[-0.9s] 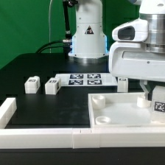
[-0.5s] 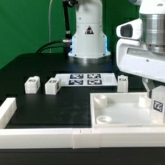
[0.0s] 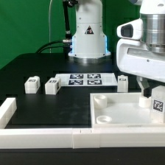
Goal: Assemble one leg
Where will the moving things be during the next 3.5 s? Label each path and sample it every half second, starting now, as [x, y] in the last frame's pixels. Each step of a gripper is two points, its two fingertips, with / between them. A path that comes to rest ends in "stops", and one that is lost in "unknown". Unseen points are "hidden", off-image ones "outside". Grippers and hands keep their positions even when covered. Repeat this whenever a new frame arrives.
white table leg with marker tags: [159, 104] [159, 104] [159, 104] [159, 105] [159, 105] [158, 105] [153, 105] [148, 105]
white square tabletop: [129, 111] [129, 111] [129, 111] [129, 112] [128, 112] [128, 112] [124, 111] [121, 111]
gripper: [152, 98]/outside [144, 101]/outside [149, 104]/outside [150, 106]/outside [154, 103]/outside [154, 102]/outside [144, 100]/[159, 104] [135, 98]/[156, 106]

